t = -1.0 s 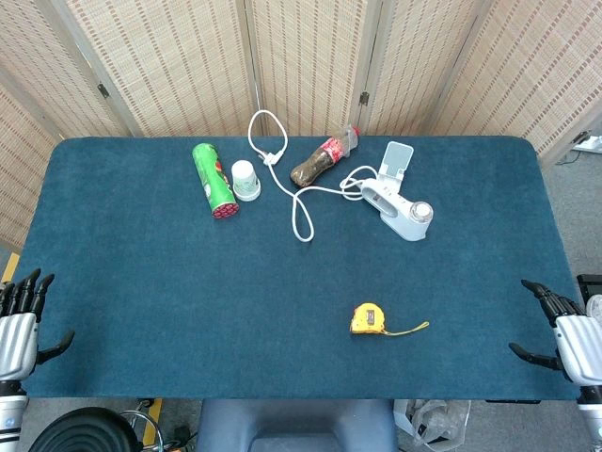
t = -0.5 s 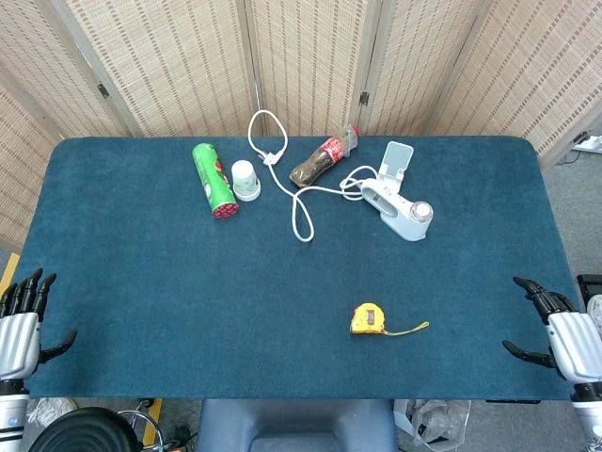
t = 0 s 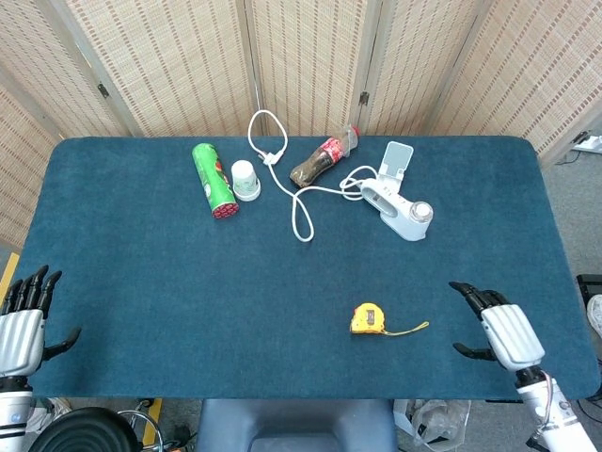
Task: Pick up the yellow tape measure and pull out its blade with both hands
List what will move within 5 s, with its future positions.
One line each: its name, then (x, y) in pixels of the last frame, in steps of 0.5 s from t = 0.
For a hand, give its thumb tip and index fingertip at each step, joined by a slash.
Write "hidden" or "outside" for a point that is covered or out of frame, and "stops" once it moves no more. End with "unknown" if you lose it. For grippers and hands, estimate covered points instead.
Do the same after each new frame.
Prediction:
yellow tape measure: (368, 319) (368, 319) (368, 319) (368, 319) (366, 318) (347, 298) (314, 277) (285, 266) (270, 262) (260, 261) (254, 265)
left robot hand: (80, 328)/(61, 272) (78, 329)/(59, 273) (77, 330)/(57, 274) (74, 331)/(54, 276) (78, 329)/(58, 273) (104, 312)/(89, 255) (154, 292)/(141, 234) (202, 283)/(191, 227) (229, 278)/(215, 225) (244, 280)/(231, 227) (243, 280)/(229, 227)
right robot hand: (453, 345)/(450, 283) (398, 339)/(382, 286) (383, 341)/(361, 293) (375, 338)/(354, 298) (371, 335)/(354, 303) (351, 316)/(336, 282) (317, 295)/(303, 261) (288, 284)/(276, 250) (273, 280)/(263, 247) (262, 279)/(252, 246) (257, 282)/(246, 249)

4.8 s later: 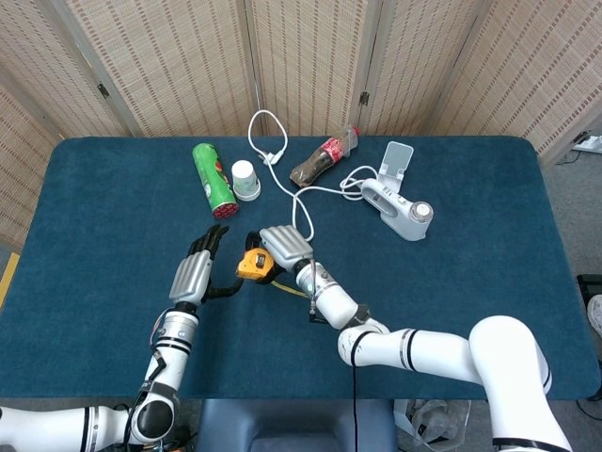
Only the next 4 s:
yellow tape measure: (255, 265) (252, 267) (251, 269) (254, 269) (256, 268) (258, 267) (262, 266) (278, 262) (296, 257)
left robot hand: (242, 279)/(229, 226) (244, 281)/(231, 228) (244, 281)/(230, 229) (237, 275)/(221, 228) (232, 271)/(223, 244) (228, 267)/(226, 261) (222, 263)/(218, 263) (201, 257)/(197, 259) (182, 252)/(178, 256)
right robot hand: (258, 282)/(247, 249) (255, 284)/(243, 251) (254, 286)/(243, 253) (257, 286)/(246, 253) (259, 286)/(248, 252) (261, 285)/(250, 251) (265, 283)/(254, 250) (281, 279)/(270, 246) (300, 274)/(288, 242)

